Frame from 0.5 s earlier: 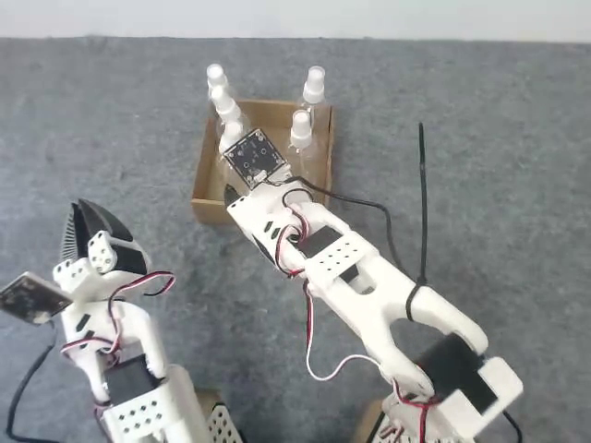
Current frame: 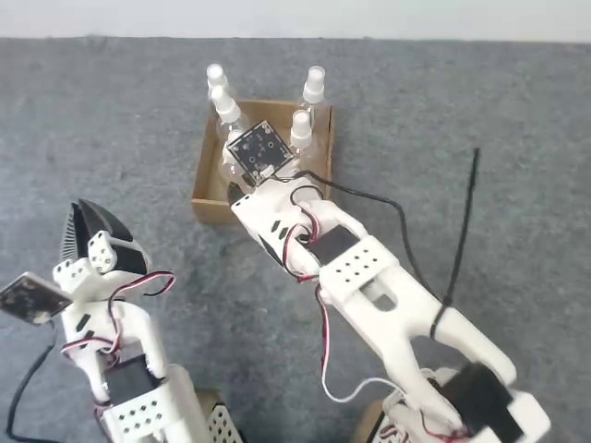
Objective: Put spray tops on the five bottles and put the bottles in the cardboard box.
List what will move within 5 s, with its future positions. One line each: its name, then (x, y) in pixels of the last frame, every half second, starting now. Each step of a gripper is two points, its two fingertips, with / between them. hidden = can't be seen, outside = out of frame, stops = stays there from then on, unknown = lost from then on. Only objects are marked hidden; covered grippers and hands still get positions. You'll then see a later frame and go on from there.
left gripper: (73, 203)/(79, 199) (109, 200)/(116, 197) (146, 197)/(152, 195) (152, 200)/(159, 198) (155, 202)/(162, 200) (155, 202)/(162, 200) (162, 223)/(169, 221) (171, 251)/(178, 248) (183, 280)/(190, 276) (175, 286)/(181, 282) (172, 286)/(178, 282)
right gripper: (231, 182)/(254, 170) (268, 158)/(287, 149) (305, 135)/(319, 128) (356, 173)/(368, 168) (388, 201)/(403, 198) (383, 222)/(397, 220) (382, 249)/(396, 246) (381, 278)/(395, 275) (384, 302)/(397, 299) stops

